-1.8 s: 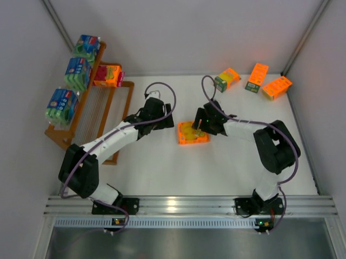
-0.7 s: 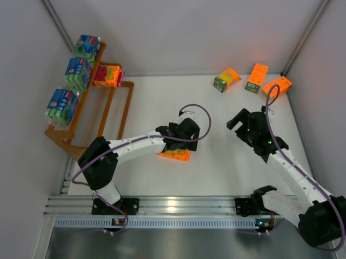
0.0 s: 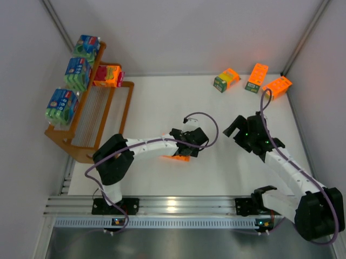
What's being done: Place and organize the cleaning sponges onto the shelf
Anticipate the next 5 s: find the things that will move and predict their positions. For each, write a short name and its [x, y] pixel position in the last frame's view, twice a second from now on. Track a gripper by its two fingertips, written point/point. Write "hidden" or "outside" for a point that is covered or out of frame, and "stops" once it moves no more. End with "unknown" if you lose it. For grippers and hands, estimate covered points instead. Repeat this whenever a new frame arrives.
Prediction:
orange box with yellow sponge: [175, 147] [172, 146] [136, 101] [113, 97] [107, 96] [104, 96] stops
robot's left gripper: [174, 146]/[191, 150] [173, 145]/[183, 148] [137, 102]/[150, 103] [114, 97]/[128, 100] [107, 95]/[121, 98] [102, 95]/[116, 99] [97, 93]/[115, 97] [100, 94]/[113, 97] [99, 90]/[116, 93] [131, 79]/[147, 80] [162, 115]/[176, 117]
robot's right gripper: [224, 132]/[238, 142] [224, 132]/[237, 142] [222, 132]/[235, 142] [218, 131]/[230, 142] [213, 127]/[225, 138] [211, 126]/[223, 137] [210, 124]/[221, 135] [210, 124]/[221, 135] [208, 120]/[220, 130] [213, 101]/[226, 109] [242, 60]/[256, 68]

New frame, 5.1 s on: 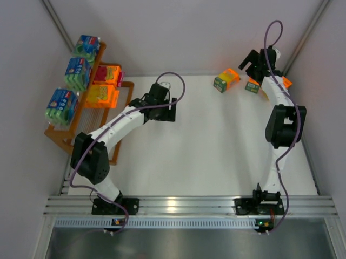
orange and green sponge multipack: [227, 80] [224, 78] [224, 78] [225, 79] [228, 88] [228, 101] [217, 120] [198, 138] [192, 145] [194, 147] [184, 140]
robot's left gripper: [160, 117]/[175, 118] [156, 120]/[171, 123] [155, 119]/[170, 122] [157, 123]/[172, 126] [158, 123]/[173, 125] [154, 120]/[170, 121] [151, 122]/[167, 122] [152, 134]/[166, 132] [176, 156]/[177, 156] [182, 160]/[182, 160] [170, 131]/[170, 131]
robot's right gripper: [239, 66]/[252, 76] [219, 65]/[231, 74] [214, 62]/[230, 63] [216, 71]/[231, 69] [215, 81]/[231, 79] [214, 93]/[230, 92] [200, 119]/[215, 121] [191, 114]/[205, 123] [197, 128]/[200, 129] [202, 140]/[205, 141] [194, 147]/[197, 148]

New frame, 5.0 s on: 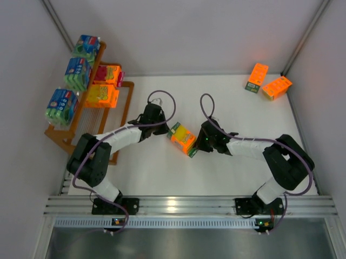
orange and green sponge multipack: [183, 140] [177, 138] [177, 138] [177, 138] [177, 138] [177, 138] [177, 139] [177, 139] [177, 139] [169, 131] [155, 121]
robot's left gripper: [169, 130]/[170, 130] [145, 125]/[162, 123] [163, 126]/[180, 131] [173, 118]/[184, 132] [174, 130]/[178, 146] [176, 126]/[179, 145] [172, 119]/[188, 128] [174, 131]/[189, 141] [172, 133]/[185, 141] [171, 132]/[181, 138] [148, 116]/[158, 121]
robot's right gripper: [193, 146]/[196, 147] [192, 137]/[198, 139] [207, 127]/[222, 132] [214, 134]/[230, 138] [210, 137]/[226, 139] [208, 135]/[224, 138] [207, 137]/[222, 140] [208, 137]/[222, 140] [208, 137]/[222, 141] [209, 138]/[223, 142] [210, 138]/[225, 142]

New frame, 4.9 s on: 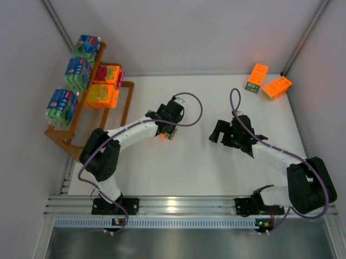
orange and green sponge multipack: [161, 125] [136, 109] [127, 103] [126, 103] [126, 102] [124, 101] [123, 100] [122, 99] [122, 96] [119, 91] [118, 88]
robot's left gripper: [157, 121]/[167, 126] [130, 102]/[141, 106] [125, 96]/[136, 100] [126, 93]/[137, 98] [136, 94]/[149, 97] [135, 121]/[137, 120] [128, 115]/[128, 115] [123, 113]/[123, 113] [122, 110]/[122, 110] [113, 106]/[113, 106] [112, 102]/[112, 102]
robot's right gripper: [210, 138]/[225, 142] [209, 136]/[224, 140] [207, 136]/[222, 140] [206, 133]/[220, 138] [206, 135]/[220, 139] [206, 136]/[220, 140] [206, 136]/[220, 141] [203, 134]/[217, 138] [202, 132]/[216, 136] [199, 127]/[213, 132] [197, 124]/[210, 129]

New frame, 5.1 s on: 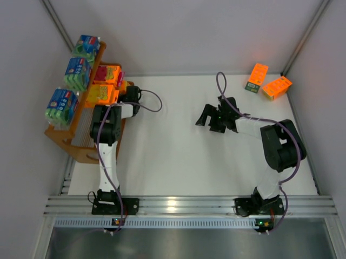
orange and green sponge multipack: [257, 78] [257, 78] [257, 78] [257, 78] [257, 78] [257, 78] [257, 78] [256, 78] [238, 84] [197, 108] [177, 141]
robot's left gripper: [112, 101]/[112, 101] [111, 98]/[111, 98] [117, 103]/[117, 103] [154, 91]/[158, 95] [163, 100]/[177, 102] [165, 112]/[178, 113] [166, 115]/[179, 116] [167, 114]/[183, 115] [164, 113]/[180, 114] [144, 113]/[162, 112] [139, 116]/[157, 115]
robot's right gripper: [197, 124]/[210, 129] [196, 124]/[209, 129] [196, 124]/[209, 129] [204, 123]/[218, 127] [246, 67]/[263, 74] [252, 74]/[269, 78] [250, 74]/[266, 78] [247, 80]/[263, 84] [234, 86]/[243, 90] [187, 121]/[189, 124] [177, 139]/[181, 149]

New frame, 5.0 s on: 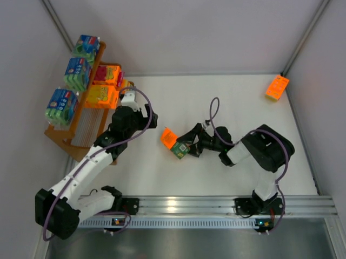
orange and green sponge multipack: [175, 143] [171, 147] [170, 150] [170, 152] [172, 151] [160, 136] [145, 125] [133, 125] [121, 124] [121, 128] [123, 128]
robot's left gripper: [139, 117]/[157, 116] [145, 129]/[162, 127] [150, 147]/[164, 142] [151, 151]/[160, 146] [156, 150]/[158, 150] [146, 111]/[146, 111] [153, 120]/[153, 120] [139, 113]/[139, 113] [131, 119]/[131, 119] [135, 130]/[135, 130] [140, 131]/[140, 131]
robot's right gripper: [177, 140]/[181, 149] [188, 124]/[205, 123] [188, 148]/[203, 141] [192, 144]/[207, 139] [199, 133]/[217, 131] [206, 130]/[223, 130] [212, 132]/[229, 134] [211, 131]/[228, 133] [212, 135]/[229, 137] stops

